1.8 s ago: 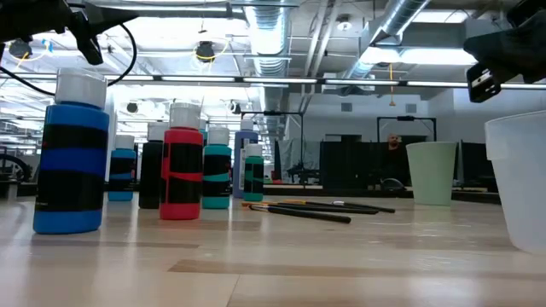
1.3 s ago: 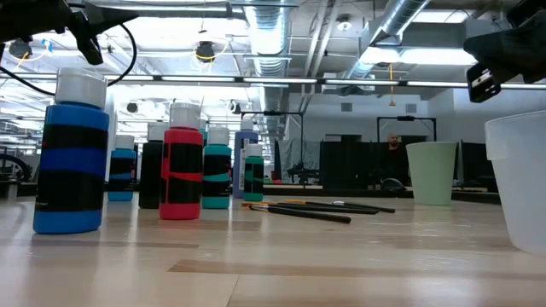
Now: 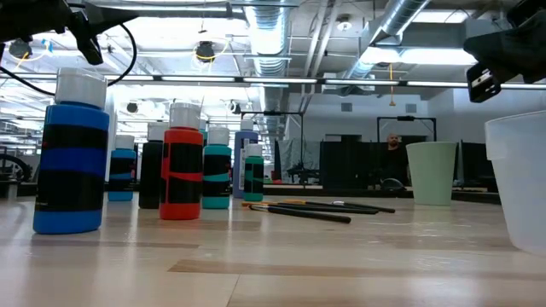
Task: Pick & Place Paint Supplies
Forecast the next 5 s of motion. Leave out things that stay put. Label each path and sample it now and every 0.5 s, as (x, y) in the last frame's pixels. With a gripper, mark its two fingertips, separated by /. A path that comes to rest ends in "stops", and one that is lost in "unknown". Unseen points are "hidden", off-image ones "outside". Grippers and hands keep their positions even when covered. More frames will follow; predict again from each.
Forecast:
robot's right gripper: (467, 49)/(467, 49) (467, 49)/(467, 49) (468, 41)/(468, 41) outside outside outside outside outside/(233, 17) (165, 55)/(181, 83) (169, 117)/(186, 133) (182, 128)/(189, 135)

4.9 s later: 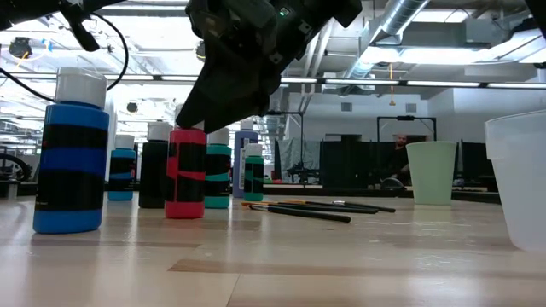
large red paint bottle: (186, 162) (182, 143) (322, 7) (512, 17) hidden (528, 81) (543, 148) stops
robot's right gripper: (181, 128)/(190, 137) (178, 102)/(185, 111) outside outside outside (539, 11)/(524, 34) outside outside outside/(456, 1) outside/(270, 24) (205, 93)/(224, 108)

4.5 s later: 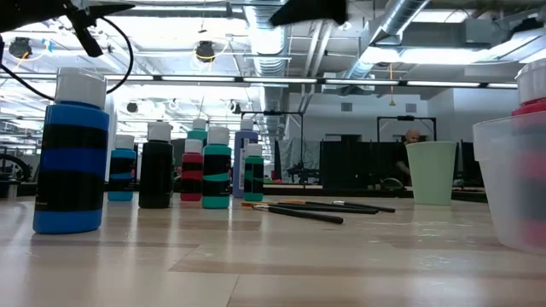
teal paint bottle: (217, 169) (217, 169) (217, 169) (218, 158) (220, 141) (229, 86) hidden hidden hidden hidden hidden
robot's right gripper: outside/(270, 24) (205, 93)/(224, 108) (202, 116)/(220, 127) (198, 138)/(217, 146) (211, 149)/(221, 153) (232, 22)/(238, 34) outside outside outside outside outside

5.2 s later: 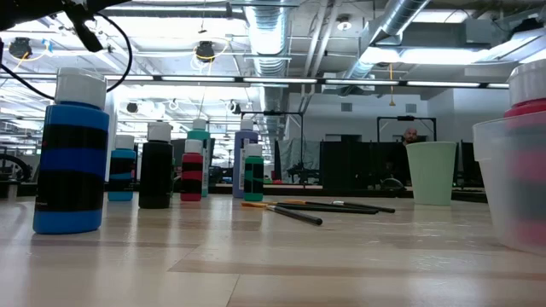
large blue paint bottle: (73, 153) (73, 153) (73, 153) (73, 153) (73, 153) (73, 153) (73, 153) (73, 153) (76, 153) (81, 153) (86, 153)
robot's right gripper: outside outside outside outside outside outside outside (4, 27)/(69, 76) (41, 72)/(93, 107) (58, 86)/(98, 111) (82, 103)/(99, 113)

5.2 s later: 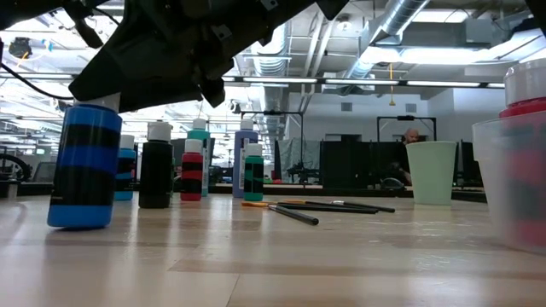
robot's right gripper: (83, 104)/(100, 113) outside outside outside outside outside outside outside outside outside outside

